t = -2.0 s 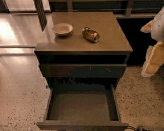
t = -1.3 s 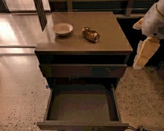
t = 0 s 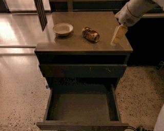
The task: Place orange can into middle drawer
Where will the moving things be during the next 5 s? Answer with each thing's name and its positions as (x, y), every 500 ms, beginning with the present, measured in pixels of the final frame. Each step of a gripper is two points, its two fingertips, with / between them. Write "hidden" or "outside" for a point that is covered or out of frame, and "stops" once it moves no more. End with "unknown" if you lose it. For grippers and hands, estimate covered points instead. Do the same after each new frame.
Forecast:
orange can: (90, 35) (90, 35) (90, 35) (90, 35) (90, 35) (90, 35) (90, 35) (91, 37) (91, 37) (92, 38) (91, 41)
robot gripper: (113, 45)/(115, 16) (108, 41)/(111, 15) (104, 39)/(108, 14) (99, 41)/(100, 17) (94, 42)/(93, 19) (91, 43)/(90, 22) (89, 46)/(87, 26) (87, 43)/(86, 31) (87, 42)/(86, 32) (87, 43)/(85, 33) (86, 45)/(84, 36)

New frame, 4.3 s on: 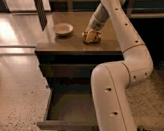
orange can: (92, 37) (91, 40) (91, 43) (90, 45) (90, 47) (90, 52) (90, 76) (89, 84) (88, 87) (80, 100) (77, 104)
robot gripper: (87, 42)/(86, 33) (86, 44)/(85, 35) (86, 47)/(84, 37) (85, 49)/(83, 38) (85, 51)/(82, 40) (84, 57)/(82, 45) (84, 80)/(83, 68) (84, 89)/(82, 77) (83, 91)/(80, 80) (75, 105)/(73, 92) (72, 109)/(71, 96)

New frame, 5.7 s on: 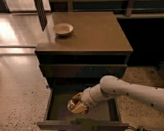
orange can: (78, 106) (78, 108) (78, 107) (76, 103) (75, 103) (76, 104) (76, 104) (77, 105) stops
robot gripper: (73, 112)/(71, 99) (73, 113)/(73, 101) (72, 112)/(73, 100) (71, 107)/(71, 97) (70, 106)/(70, 97) (70, 107)/(71, 98) (70, 108)/(71, 99) (71, 109)/(72, 100) (72, 110)/(73, 100) stops

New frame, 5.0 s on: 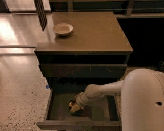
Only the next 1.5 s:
robot gripper: (71, 111)/(74, 99) (71, 117)/(77, 93) (73, 114)/(80, 90) (75, 112)/(82, 87)

